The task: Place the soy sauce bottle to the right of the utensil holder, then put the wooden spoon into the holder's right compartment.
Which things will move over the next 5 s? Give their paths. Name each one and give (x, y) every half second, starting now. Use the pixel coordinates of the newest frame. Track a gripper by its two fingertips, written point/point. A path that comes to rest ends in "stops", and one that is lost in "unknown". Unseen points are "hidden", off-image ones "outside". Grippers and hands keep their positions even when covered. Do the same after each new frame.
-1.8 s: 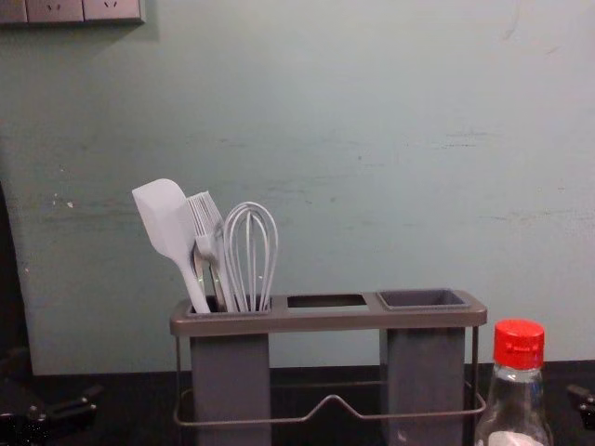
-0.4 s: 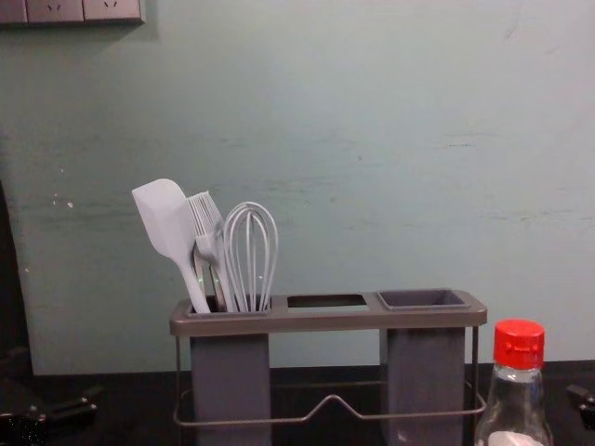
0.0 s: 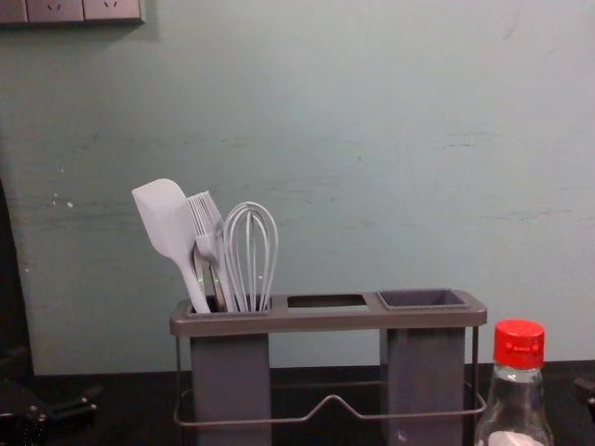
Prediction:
soy sauce bottle with red cap: (515, 390) (515, 390) (515, 390) (515, 390) (515, 390) (516, 390) (524, 387) (553, 379) (573, 373) (576, 369) (566, 366)
right gripper: (576, 386)/(593, 349) outside (545, 384)/(593, 348) (516, 374)/(569, 344) (488, 365)/(543, 340) (468, 355)/(522, 336) (486, 344)/(525, 331) (521, 326)/(557, 316) (548, 313)/(584, 305) (558, 303)/(593, 295) (542, 299)/(575, 290)

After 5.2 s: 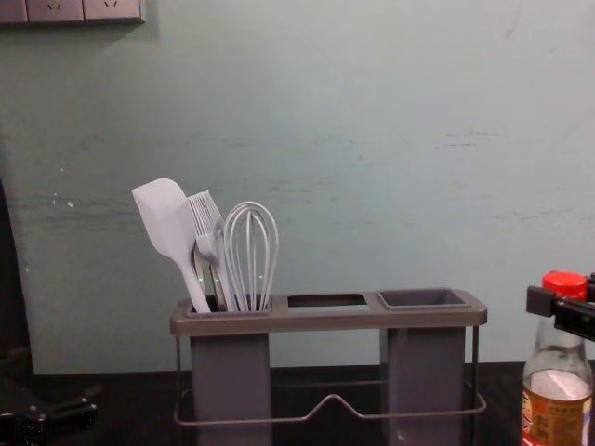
soy sauce bottle with red cap: (560, 366) (537, 365) (528, 366) (524, 368) stops
right gripper: (531, 300)/(562, 290) (510, 295)/(542, 286) (500, 297)/(532, 287) (496, 301)/(528, 291) (495, 302)/(528, 291) (492, 304)/(530, 285) (492, 299)/(540, 275) (502, 283)/(555, 256) (529, 291)/(584, 256) (516, 344)/(578, 295) (471, 392)/(551, 341)

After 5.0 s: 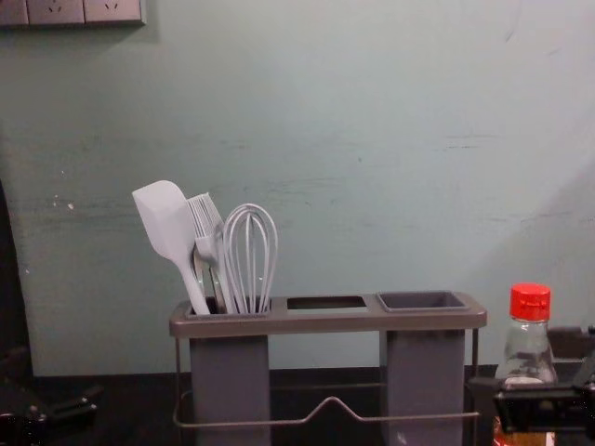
right gripper: (471, 392)/(551, 341) (427, 425)/(514, 370) (426, 424)/(513, 370) (444, 431)/(527, 387) (479, 444)/(553, 418) outside outside outside outside outside outside

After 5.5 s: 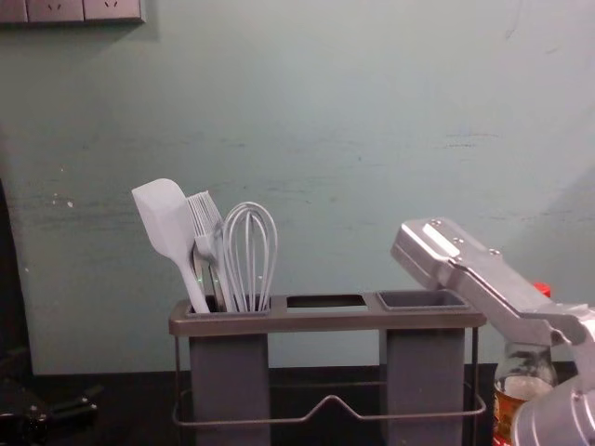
wooden spoon: hidden hidden hidden hidden hidden hidden (425, 420) (462, 371) (525, 277) (541, 226) (497, 184)
right gripper: outside outside outside outside outside outside (381, 444)/(413, 439) (403, 371)/(439, 354) (446, 226)/(483, 213) (468, 155)/(504, 142) (432, 122)/(466, 109)

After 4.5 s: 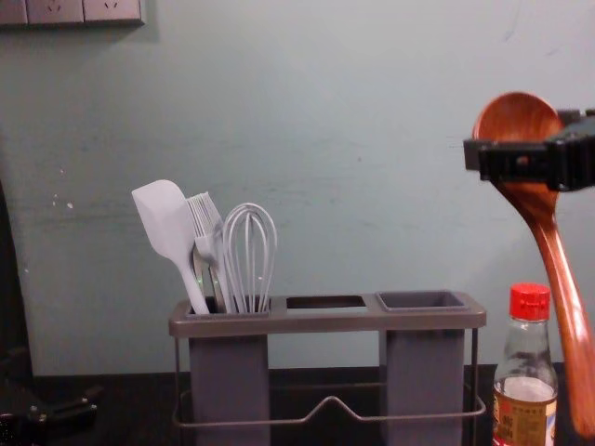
wooden spoon: (541, 226) (497, 184) (468, 151) (449, 130) (423, 132) (403, 141) (404, 159) (409, 192) (413, 229) (411, 242) (409, 256)
right gripper: (468, 155)/(504, 142) (432, 122)/(466, 109) (406, 93)/(439, 80) (391, 76)/(424, 63) (371, 83)/(403, 70) (354, 94)/(386, 80) (356, 111)/(388, 97) (360, 145)/(393, 129) (363, 181)/(397, 165) (368, 186)/(421, 162) (372, 191)/(444, 158)

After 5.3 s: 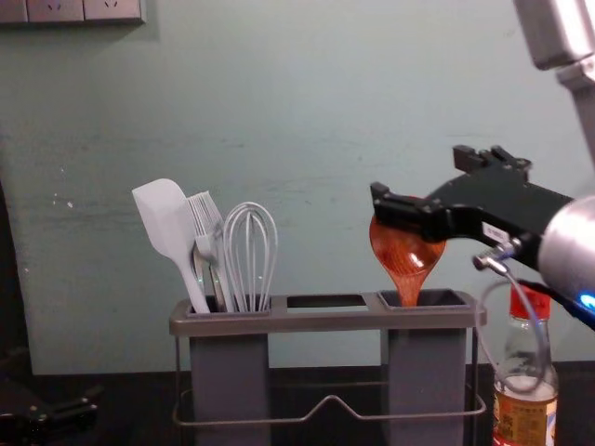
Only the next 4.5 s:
right gripper: (375, 194)/(458, 156) (425, 231)/(520, 189) outside outside outside outside (566, 392)/(593, 354) stops

